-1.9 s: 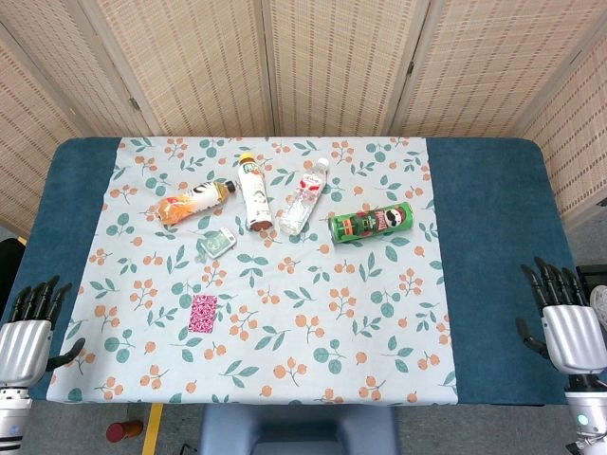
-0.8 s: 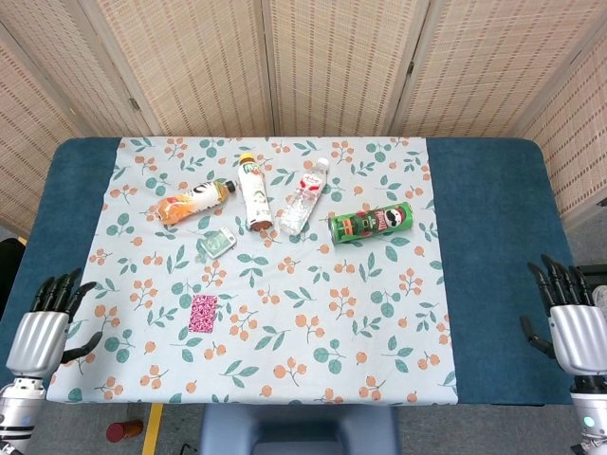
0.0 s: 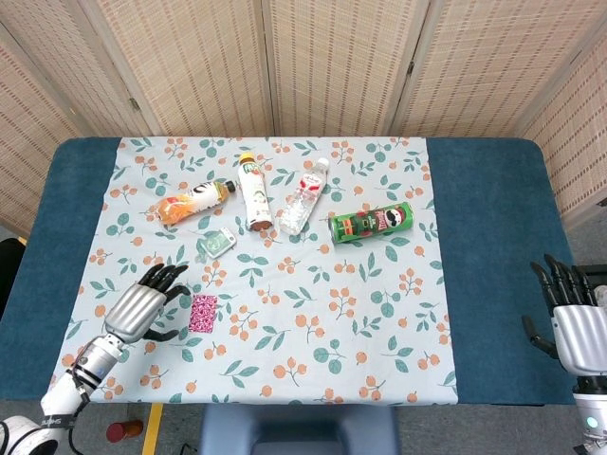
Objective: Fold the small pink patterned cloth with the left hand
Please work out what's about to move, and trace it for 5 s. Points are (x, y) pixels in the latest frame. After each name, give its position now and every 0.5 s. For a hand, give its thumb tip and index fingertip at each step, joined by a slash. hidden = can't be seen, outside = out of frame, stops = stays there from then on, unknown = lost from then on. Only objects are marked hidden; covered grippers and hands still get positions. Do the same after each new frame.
pink patterned card: (203, 314) (203, 314) (203, 314) (203, 314) (200, 313) (180, 312) (180, 312) (180, 312) (168, 312) (160, 313) (153, 316)
pink patterned card: (203, 314) (203, 314) (203, 314) (203, 314) (200, 313) (182, 312) (182, 312) (182, 312) (179, 312) stops
left robot hand: (177, 332)/(189, 293) (207, 336)/(203, 302) (211, 339)/(206, 305) (214, 342)/(209, 310) (212, 341)/(207, 311) (189, 336)/(181, 308) (196, 335)/(187, 307) (200, 337)/(191, 309) (189, 335)/(178, 309) (184, 334)/(172, 309) (177, 335)/(165, 310)

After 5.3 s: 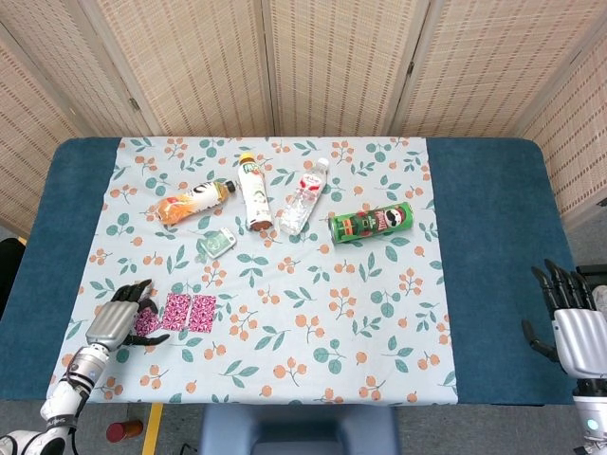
pink patterned card: (203, 314) (203, 314) (203, 314) (203, 314) (203, 314) (203, 314) (201, 314) (185, 310) (151, 307) (138, 314) (140, 316)
left robot hand: (169, 336)/(156, 312) (164, 337)/(152, 313) (178, 335)/(178, 301) (189, 335)/(200, 295) (197, 336)/(208, 293) (199, 336)/(210, 293) (198, 335)/(206, 294) (183, 329)/(188, 292) (153, 325)/(149, 290) (141, 331)/(135, 297) (141, 334)/(137, 300)
right robot hand: (525, 320)/(532, 267) (525, 321)/(533, 268) (526, 322)/(535, 268) (531, 323)/(540, 270) (534, 324)/(544, 270) (535, 324)/(546, 270) (537, 324)/(548, 270) (539, 322)/(550, 268) (540, 316)/(550, 261) stops

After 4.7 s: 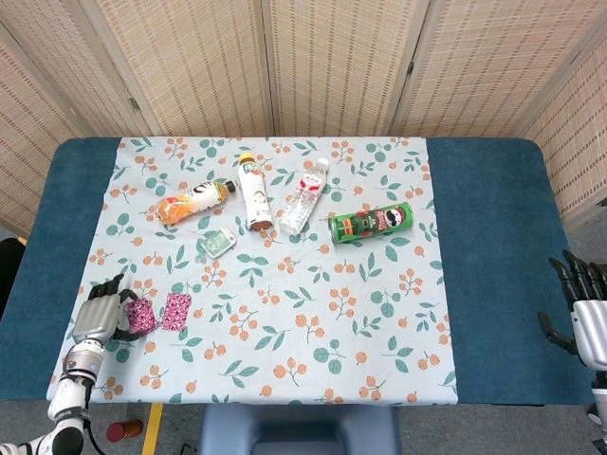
pink patterned card: (176, 312) (176, 312) (176, 312) (176, 312) (176, 312) (176, 312) (176, 312) (176, 312) (175, 312) (156, 311) (141, 312)
left robot hand: (141, 334)/(137, 299) (141, 335)/(138, 300) (140, 336)/(137, 300) (140, 337)/(137, 297) (151, 335)/(148, 293) (165, 335)/(171, 292) (170, 334)/(180, 292) (171, 333)/(180, 293) (171, 332)/(177, 293) (154, 330)/(154, 293) (140, 331)/(136, 296)

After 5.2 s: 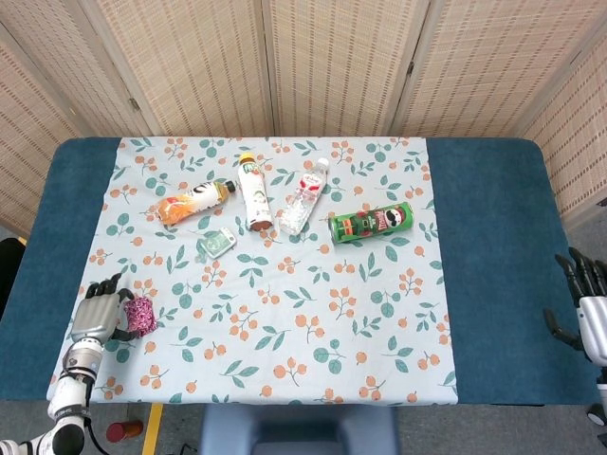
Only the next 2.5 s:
left robot hand: (138, 332)/(133, 299) (138, 334)/(133, 300) (138, 335)/(133, 300) (139, 336)/(136, 298) (139, 337)/(135, 298) (143, 333)/(136, 283)

